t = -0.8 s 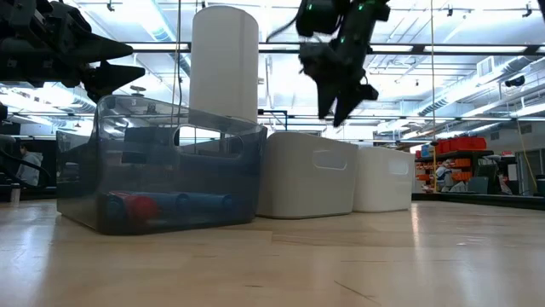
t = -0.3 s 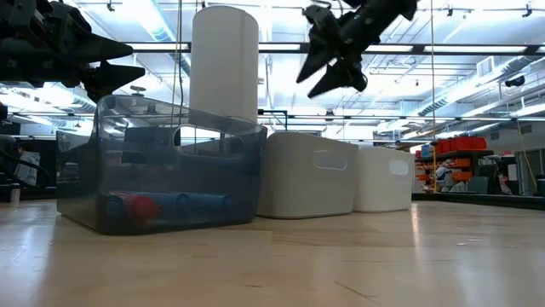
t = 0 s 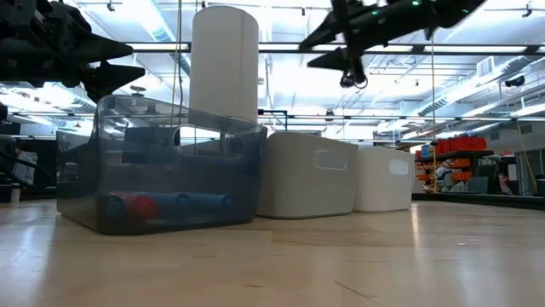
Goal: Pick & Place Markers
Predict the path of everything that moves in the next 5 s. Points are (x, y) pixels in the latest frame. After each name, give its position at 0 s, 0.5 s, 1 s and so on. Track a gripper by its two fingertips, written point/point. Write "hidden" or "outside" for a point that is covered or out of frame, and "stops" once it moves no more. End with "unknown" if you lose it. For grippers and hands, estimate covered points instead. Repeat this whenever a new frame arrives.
robot's right gripper: (297, 50)/(305, 66) (359, 59)/(367, 67) (389, 86)/(396, 93) (403, 100)/(410, 105) (413, 94)/(419, 102) stops

